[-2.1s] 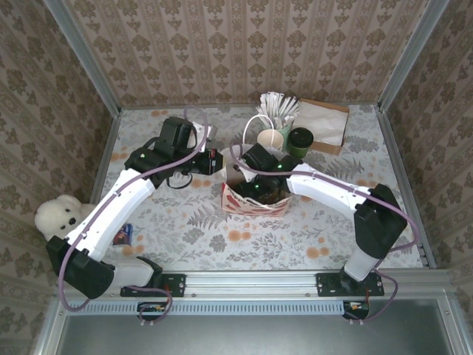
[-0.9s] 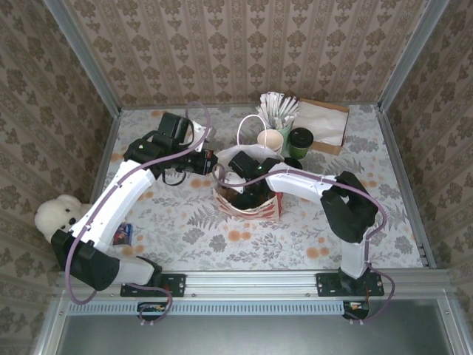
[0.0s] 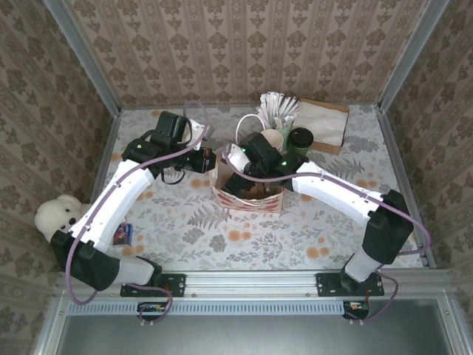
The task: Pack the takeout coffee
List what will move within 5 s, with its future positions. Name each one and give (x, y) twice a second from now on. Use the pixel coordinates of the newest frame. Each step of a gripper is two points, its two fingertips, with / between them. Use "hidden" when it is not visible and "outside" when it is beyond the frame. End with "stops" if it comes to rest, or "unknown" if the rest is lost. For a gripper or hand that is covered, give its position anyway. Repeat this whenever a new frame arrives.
red and white paper bag: (248, 180) (248, 180) (250, 180) (252, 179) (252, 178) (251, 180) (246, 186) (237, 177) (232, 167) stops
brown cardboard cup carrier: (251, 192) (251, 190) hidden hidden hidden (253, 186) hidden (239, 187) (234, 176) (229, 178) (231, 179)
robot's left gripper: (216, 162)/(216, 162) (216, 165)/(216, 165) (217, 162)/(217, 162) (219, 162)/(219, 162) (221, 159)/(221, 159) (218, 157)/(220, 158) (202, 144)/(223, 150) (138, 155)/(168, 147) (155, 196)/(180, 182) (177, 195)/(200, 182) (183, 193)/(206, 182)
robot's right gripper: (225, 187)/(241, 165) (227, 166)/(248, 144) (257, 146)/(282, 125) (268, 155)/(282, 137) (264, 154)/(267, 149) (266, 160)/(266, 160) (265, 164)/(265, 164) (257, 161)/(258, 161) (249, 158)/(251, 158) (244, 159)/(247, 159) (252, 164)/(256, 163)

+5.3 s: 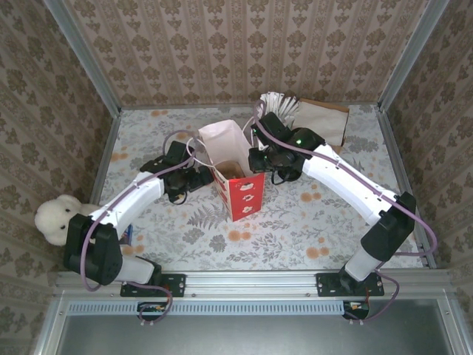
red and white paper bag: (233, 169) (239, 168) (256, 169) (245, 172) (246, 171) (247, 171) (248, 170) (245, 169) (242, 167) stops
brown cardboard cup carrier: (232, 180) (244, 177) (261, 178) (251, 180) (249, 180) (248, 179) (246, 179) (243, 178) (241, 178) stops
robot's left gripper: (184, 192)/(207, 180) (186, 179)/(209, 169) (175, 168)/(198, 158) (179, 137)/(204, 139) (212, 125)/(228, 137) (222, 132)/(223, 133) (217, 134)/(218, 134) (217, 137)/(217, 137) (215, 135)/(215, 135) (220, 125)/(223, 127) (196, 119)/(216, 128)
robot's right gripper: (253, 164)/(258, 164) (252, 162)/(271, 159) (259, 156)/(282, 152) (242, 168)/(260, 161) (247, 166)/(265, 160) (258, 162)/(277, 154) (260, 163)/(283, 155) (260, 169)/(284, 163) (283, 143)/(310, 138) (304, 137)/(330, 143) (296, 139)/(319, 144)

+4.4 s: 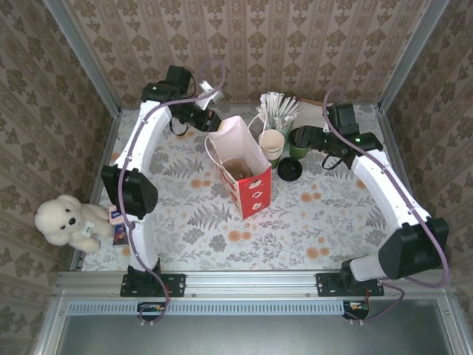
green coffee cup with black lid: (299, 143) (299, 143) (299, 143) (299, 143) (313, 157) (311, 183) (293, 192) stops
robot's left gripper: (220, 127)/(221, 127) (204, 121)/(220, 129) (180, 120)/(203, 125) (177, 121)/(201, 126) (172, 125)/(197, 125) (159, 130)/(185, 124) (157, 139)/(182, 131) (153, 139)/(179, 131) (157, 143)/(183, 135) (159, 144)/(184, 136) (159, 148)/(184, 139)
robot's right gripper: (303, 137)/(330, 142) (297, 139)/(319, 145) (293, 137)/(315, 142) (294, 135)/(312, 139) (305, 149)/(324, 154) (304, 174)/(324, 178) (286, 186)/(305, 188) (286, 187)/(308, 190) (286, 182)/(311, 189) (284, 185)/(311, 190) (282, 187)/(309, 190)

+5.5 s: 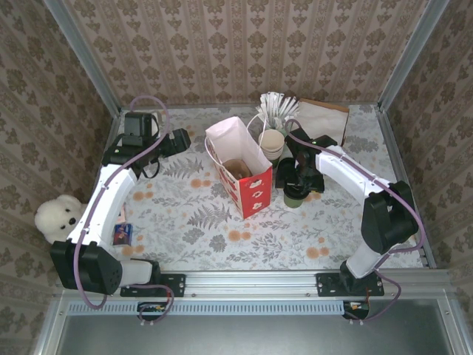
green coffee cup with black lid: (295, 192) (296, 193) (297, 193) (297, 193) (297, 193) (300, 192) (309, 188) (317, 183) (300, 163) (269, 157) (250, 163)
robot's left gripper: (159, 148)/(184, 139) (159, 147)/(184, 139) (159, 147)/(184, 139) (158, 147)/(183, 139) (158, 148)/(182, 139) (158, 148)/(182, 139) (158, 145)/(182, 136) (162, 137)/(186, 130) (176, 132)/(200, 128) (177, 138)/(201, 134) (168, 143)/(194, 137)
robot's right gripper: (282, 188)/(309, 191) (284, 190)/(311, 192) (285, 192)/(313, 192) (285, 193)/(312, 191) (284, 192)/(311, 191) (286, 195)/(311, 194) (290, 190)/(314, 189) (306, 184)/(332, 181) (292, 161)/(320, 157) (261, 160)/(287, 153) (240, 163)/(267, 155)

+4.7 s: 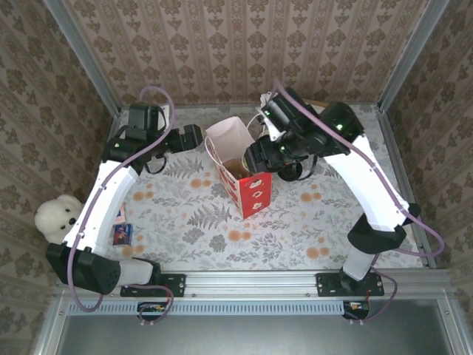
red and white paper bag: (239, 166) (239, 166) (239, 166) (242, 167) (241, 168) (240, 168) (242, 168) (246, 170) (248, 176) (248, 182) (247, 182)
brown cardboard cup carrier: (239, 177) (239, 177) hidden (239, 178) hidden hidden (241, 178) hidden hidden (245, 191) (245, 191)
green coffee cup with black lid: (258, 159) (245, 165) (241, 166) (245, 165) (243, 167) (241, 168) (245, 168) (248, 173) (249, 181) (250, 185) (250, 186)
robot's left gripper: (172, 141)/(198, 135) (169, 142)/(194, 134) (194, 151)/(210, 146) (204, 152)/(204, 152) (209, 155)/(209, 155) (209, 155)/(209, 155) (210, 156)/(210, 156) (218, 165)/(218, 165) (220, 168)/(220, 168) (202, 162)/(215, 164) (195, 141)/(213, 146)
robot's right gripper: (253, 162)/(280, 154) (235, 164)/(261, 155) (227, 165)/(252, 156) (235, 162)/(259, 155) (229, 168)/(254, 160) (226, 170)/(250, 162) (229, 170)/(253, 163) (246, 174)/(271, 167) (244, 185)/(268, 176) (246, 189)/(269, 178) (247, 193)/(268, 179)

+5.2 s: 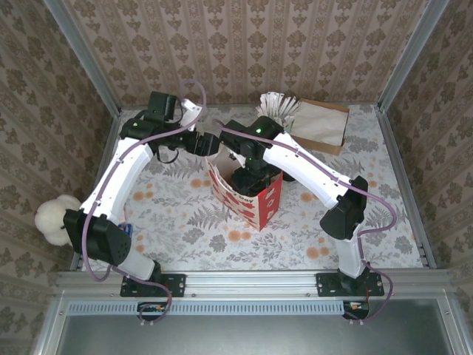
red and white paper bag: (246, 182) (248, 183) (255, 186) stops
robot's left gripper: (204, 140)/(219, 146) (217, 145)/(223, 148) (236, 143)/(237, 143) (234, 144)/(234, 144) (235, 142)/(235, 142) (233, 141)/(233, 141) stops
robot's right gripper: (246, 192)/(266, 178) (246, 194)/(267, 181) (251, 199)/(272, 186) (256, 206)/(276, 193) (247, 203)/(268, 192) (249, 205)/(270, 194) (254, 208)/(274, 196) (252, 205)/(272, 193) (249, 201)/(269, 190) (255, 207)/(275, 195) (255, 209)/(275, 197)

